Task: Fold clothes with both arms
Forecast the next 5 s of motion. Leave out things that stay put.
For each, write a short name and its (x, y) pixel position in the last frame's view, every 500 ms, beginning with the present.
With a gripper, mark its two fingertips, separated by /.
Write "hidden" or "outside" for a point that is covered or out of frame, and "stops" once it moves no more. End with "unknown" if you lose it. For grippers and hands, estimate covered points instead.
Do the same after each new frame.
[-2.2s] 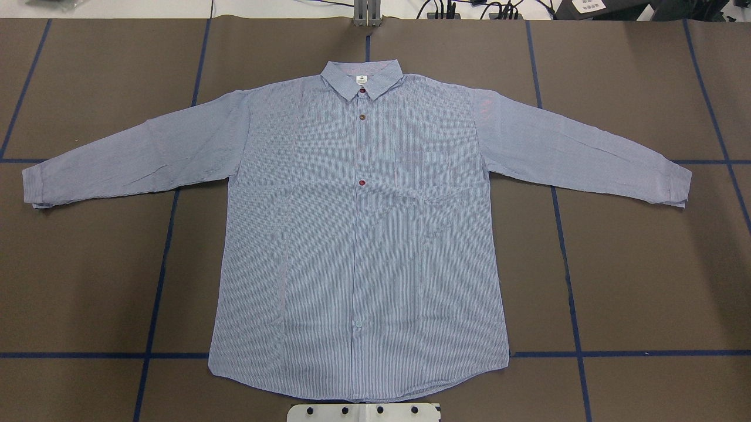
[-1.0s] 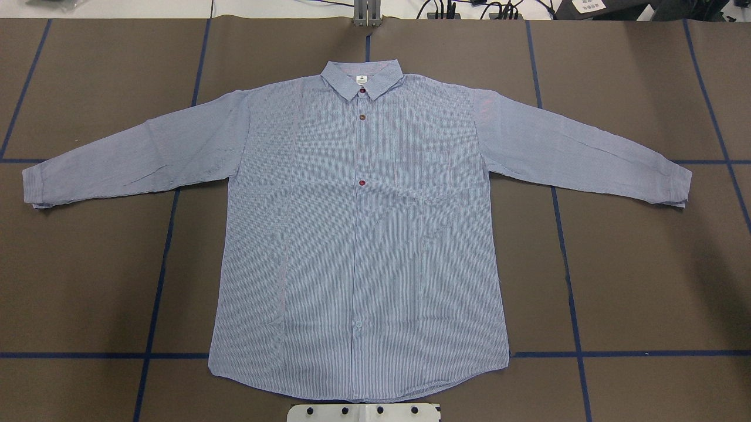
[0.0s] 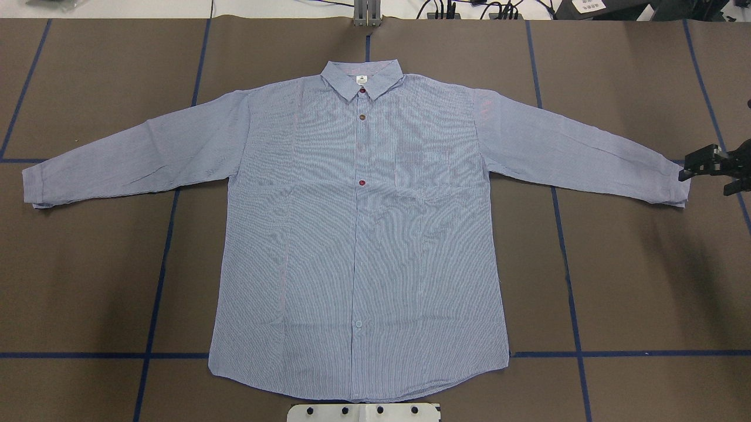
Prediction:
light blue striped shirt: (359, 220) (359, 220) (359, 220) (359, 220) (359, 220) (358, 220) (352, 222) (344, 224) (336, 227) stops
robot's right gripper: (681, 177)/(723, 190) (667, 174)/(706, 189) (664, 183)/(703, 199) (664, 190)/(700, 205) (667, 195)/(692, 206) (674, 197)/(674, 197) (648, 163)/(648, 163) (517, 111)/(517, 112) (394, 97)/(394, 97) (318, 102)/(318, 102) (303, 111)/(303, 111)

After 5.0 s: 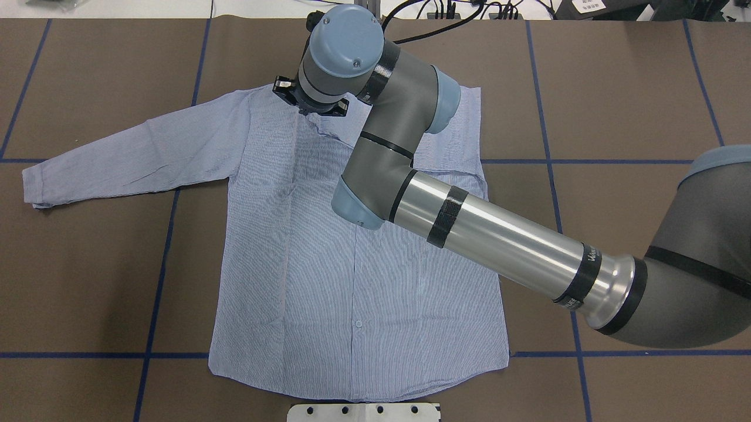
robot's left gripper: outside outside outside outside outside outside/(11, 147) (1, 180)/(35, 170) (12, 193)/(42, 185) (16, 200)/(41, 193) (32, 196)/(35, 195) (56, 170)/(56, 170)
robot's right gripper: (303, 110)/(304, 111) (287, 112)/(288, 112) (264, 113)/(286, 122) (250, 100)/(293, 124) (307, 90)/(348, 116) (364, 90)/(403, 116) (373, 89)/(412, 115) (374, 90)/(413, 116) (375, 93)/(414, 118) (374, 93)/(413, 118) (379, 90)/(418, 116)

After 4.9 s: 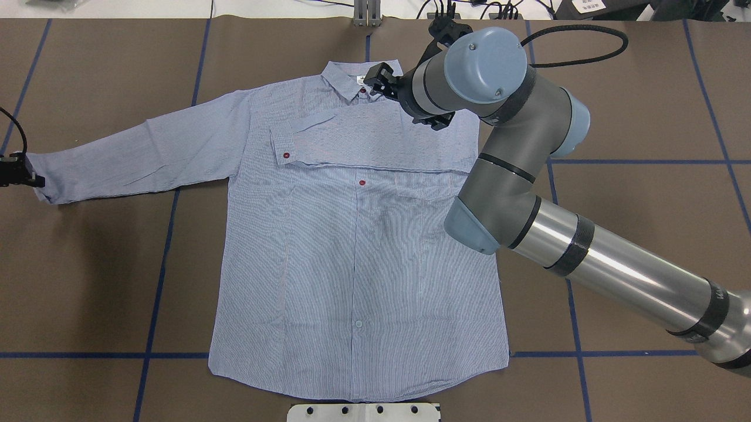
light blue striped shirt: (331, 227) (340, 230) (350, 232) (358, 235) stops
robot's left gripper: (44, 182)/(44, 182) (128, 126)/(129, 126) (279, 110)/(279, 110) (381, 119)/(382, 119) (412, 146)/(413, 146) (424, 156)/(424, 156) (420, 152)/(443, 142) (380, 165)/(421, 147) (329, 165)/(369, 146) (289, 159)/(327, 143) (271, 162)/(308, 145)
robot's right gripper: (375, 92)/(414, 118) (419, 88)/(458, 113) (491, 99)/(530, 121) (506, 109)/(546, 129) (506, 110)/(546, 130) (525, 112)/(564, 132) (529, 120)/(569, 140) (481, 158)/(519, 182) (458, 237)/(494, 266) (464, 297)/(501, 330) (467, 337)/(502, 373)

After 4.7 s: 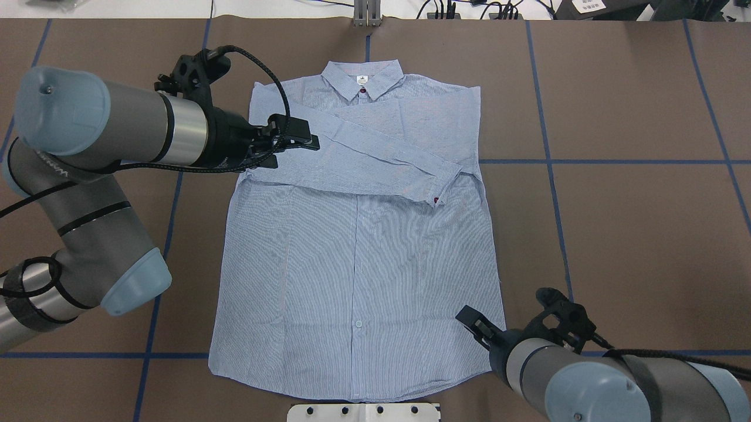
robot's left gripper: (279, 161)/(317, 144) (269, 162)/(307, 146) (269, 162)/(307, 146) (269, 162)/(307, 146) (268, 163)/(306, 146) (259, 181)/(297, 160) (236, 248)/(275, 230) (209, 307)/(250, 288) (203, 359)/(243, 338) (200, 372)/(236, 355) (210, 363)/(229, 353)
robot's right gripper: (466, 319)/(503, 353) (471, 343)/(504, 378) (480, 345)/(511, 377) (485, 346)/(514, 376) (490, 350)/(508, 369) (501, 357)/(501, 358) (506, 355)/(506, 355) stops

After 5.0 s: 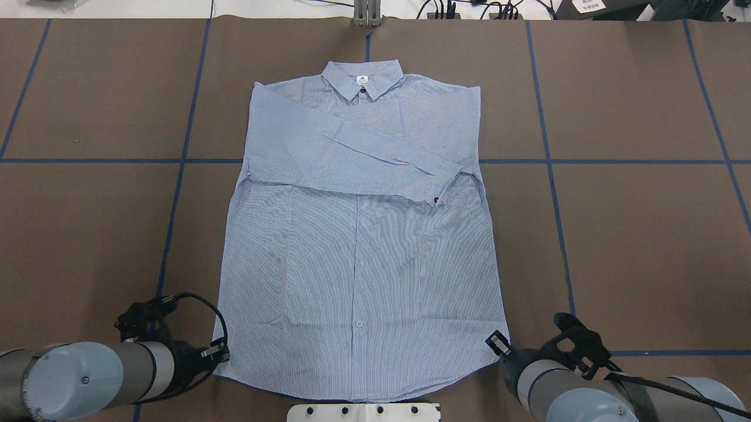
light blue striped shirt: (360, 238) (360, 238) (360, 230) (360, 197) (360, 166) (362, 157) (361, 147) (360, 142) stops
robot's left gripper: (210, 363)/(229, 353) (217, 357)/(217, 356) (225, 339)/(225, 339) (228, 244)/(229, 244) (213, 175)/(213, 174) (234, 122)/(234, 122) (232, 88)/(233, 87) (238, 78)/(239, 77) (243, 79)/(247, 72) (237, 76)/(247, 60) (234, 65)/(245, 48)
robot's right gripper: (503, 351)/(503, 352) (502, 349)/(503, 350) (503, 305)/(503, 306) (496, 242)/(497, 243) (504, 170)/(504, 171) (500, 121)/(500, 122) (500, 101)/(500, 102) (492, 95)/(492, 96) (484, 90)/(484, 90) (482, 54)/(485, 73) (471, 51)/(478, 94)

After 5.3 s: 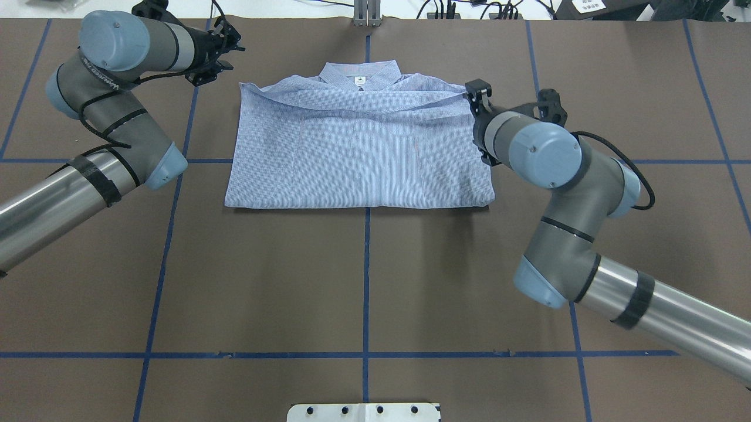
light blue striped shirt: (360, 141) (360, 141) (360, 141) (362, 143) (372, 154) (398, 227) (420, 297) stops
robot's left gripper: (230, 65)/(241, 48) (224, 69)/(235, 52) (221, 71)/(232, 55) (221, 70)/(232, 54) (225, 67)/(237, 50) (239, 66)/(250, 49) (237, 94)/(250, 75) (227, 180)/(245, 156) (244, 233)/(265, 212) (257, 255)/(278, 237) (269, 256)/(277, 249)
robot's right gripper: (469, 101)/(479, 143) (475, 162)/(488, 201) (475, 165)/(488, 199) (481, 178)/(483, 183) (489, 204)/(490, 205) (479, 330)/(479, 330) outside (483, 310)/(509, 351) (499, 204)/(522, 250) (485, 184)/(507, 228) (477, 181)/(498, 225)

